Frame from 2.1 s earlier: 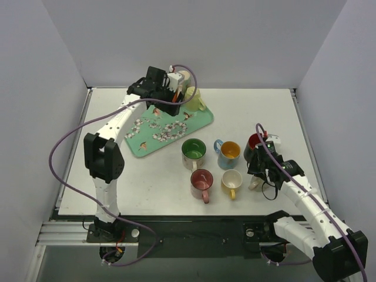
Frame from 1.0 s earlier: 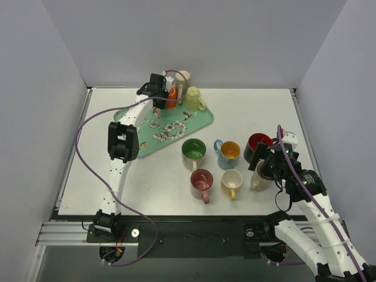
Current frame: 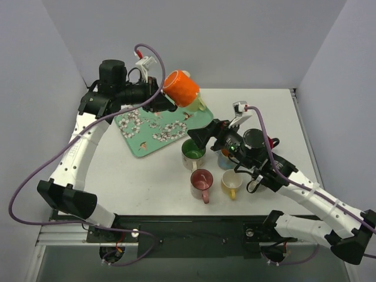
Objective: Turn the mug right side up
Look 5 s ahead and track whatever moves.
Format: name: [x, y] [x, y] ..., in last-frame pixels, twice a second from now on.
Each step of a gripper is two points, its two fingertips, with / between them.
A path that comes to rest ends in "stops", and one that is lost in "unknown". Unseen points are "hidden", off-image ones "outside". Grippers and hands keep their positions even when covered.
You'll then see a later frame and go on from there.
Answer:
orange mug: [181, 89] [192, 98] [202, 109] [182, 140] [165, 171] [167, 180] stops
robot's left gripper: [173, 105]/[174, 106] [189, 121]/[190, 122] [184, 124]/[190, 129] [124, 101]/[139, 103] [104, 103]/[122, 104] [105, 104]/[123, 106] [108, 105]/[125, 107] [133, 101]/[149, 106] [169, 94]/[182, 100] [172, 97]/[181, 101] [176, 95]/[178, 96]
robot's right gripper: [189, 130]/[207, 127] [189, 112]/[201, 109] [197, 116]/[199, 116] [168, 151]/[170, 149] [158, 185]/[159, 183] [162, 192]/[163, 191] [162, 194]/[169, 182] [176, 169]/[195, 151] [226, 157]/[251, 151] [229, 159]/[253, 155] [229, 159]/[253, 155]

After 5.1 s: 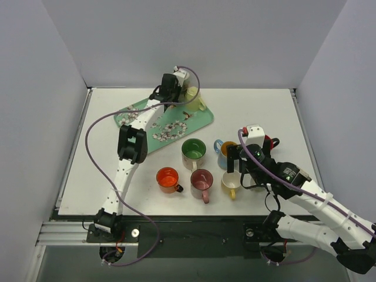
tall cream patterned mug: [183, 86] [157, 90] [177, 94] [197, 103] [201, 103] [220, 108] [269, 134] [300, 165] [300, 166] [303, 165] [304, 165]
robot's left gripper: [174, 95]/[177, 96] [150, 96]/[153, 96] [155, 95]/[157, 95] [184, 112]/[186, 112] [191, 123]/[193, 123] [187, 119]/[195, 121] [171, 108]/[185, 114] [168, 107]/[183, 114] [174, 98]/[190, 102] [200, 86]/[215, 93] [196, 84]/[207, 94]
robot's right gripper: [229, 159]/[253, 156] [223, 158]/[246, 153] [195, 142]/[217, 137] [183, 123]/[200, 123] [191, 108]/[201, 109] [199, 104]/[203, 104] [273, 117]/[277, 118] [294, 160]/[296, 162] [289, 154]/[298, 161] [287, 151]/[304, 164] [287, 151]/[304, 164]

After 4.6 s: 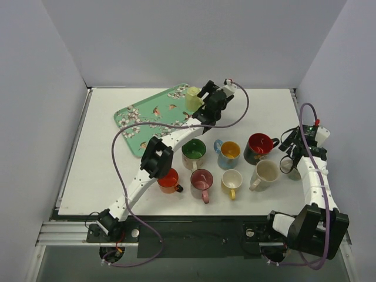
pale yellow-green mug: [194, 99] [193, 98] [189, 99] [183, 102] [179, 106] hidden [174, 96] [168, 94] [168, 92] [172, 91] [172, 91]
robot's left gripper: [203, 88]/[217, 96] [197, 86]/[207, 96] [193, 87]/[204, 98] [178, 91]/[190, 102] [165, 84]/[180, 92] [175, 99]/[191, 98] [175, 104]/[185, 104] [160, 105]/[166, 105] [166, 100]/[171, 102] [167, 91]/[171, 92] [168, 99]/[169, 99]

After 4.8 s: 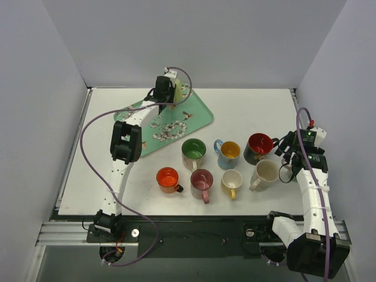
pale yellow-green mug: [175, 92] [169, 90] [174, 90] [191, 92] [200, 95] [211, 99] [203, 121] [184, 163] [165, 201] [164, 194] [163, 182]
robot's left gripper: [166, 96]/[171, 97] [167, 99]/[169, 100] [158, 90]/[161, 90] [180, 100]/[182, 100] [190, 109]/[192, 109] [202, 118]/[204, 118] [191, 118]/[201, 120] [113, 110]/[131, 112] [91, 121]/[109, 121] stops
robot's right gripper: [282, 153]/[301, 164] [282, 153]/[301, 164] [265, 137]/[288, 145] [200, 110]/[215, 112] [201, 106]/[211, 112] [199, 103]/[209, 107] [209, 110]/[211, 110] [166, 170]/[167, 167] [161, 211]/[161, 208] [162, 203]/[162, 200] [162, 191]/[162, 188]

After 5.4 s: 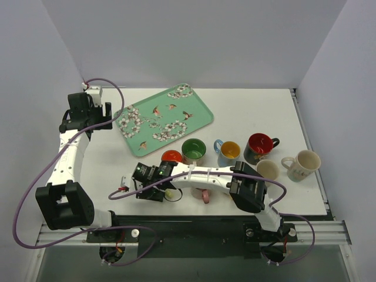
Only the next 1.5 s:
robot's left gripper: [91, 122]/[110, 122] [93, 122]/[111, 122] [103, 134]/[120, 133] [103, 144]/[120, 141]
robot's right gripper: [156, 199]/[156, 193] [155, 201]/[159, 179] [215, 140]/[238, 132] [266, 149]/[289, 156]

